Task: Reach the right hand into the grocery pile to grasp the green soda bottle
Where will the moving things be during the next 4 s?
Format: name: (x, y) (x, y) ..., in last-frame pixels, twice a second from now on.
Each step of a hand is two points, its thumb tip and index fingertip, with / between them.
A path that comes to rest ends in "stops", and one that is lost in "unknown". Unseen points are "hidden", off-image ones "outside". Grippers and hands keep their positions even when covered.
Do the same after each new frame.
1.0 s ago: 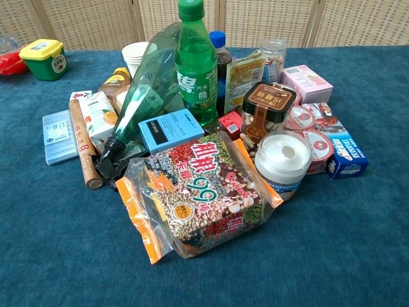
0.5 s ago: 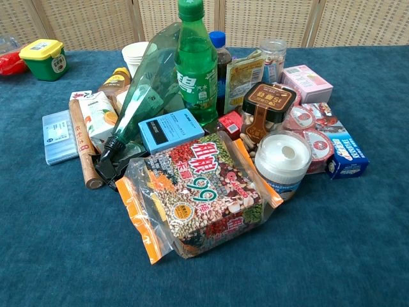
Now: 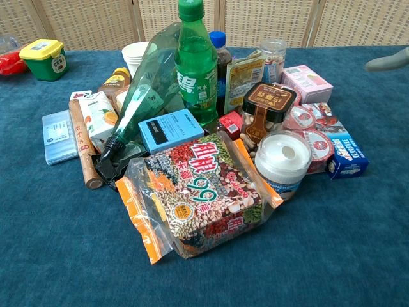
green soda bottle: (196, 66) (196, 66) (196, 66) (196, 66) (196, 66) (196, 66) (201, 65) (203, 31) (195, 1)
five-fingered robot hand: (366, 67)/(387, 0) (313, 73)/(317, 0) (264, 78)/(252, 2) (230, 85)/(206, 8) (189, 88)/(162, 8) (180, 86)/(162, 24) (175, 80)/(176, 51) (171, 28)/(177, 0) outside

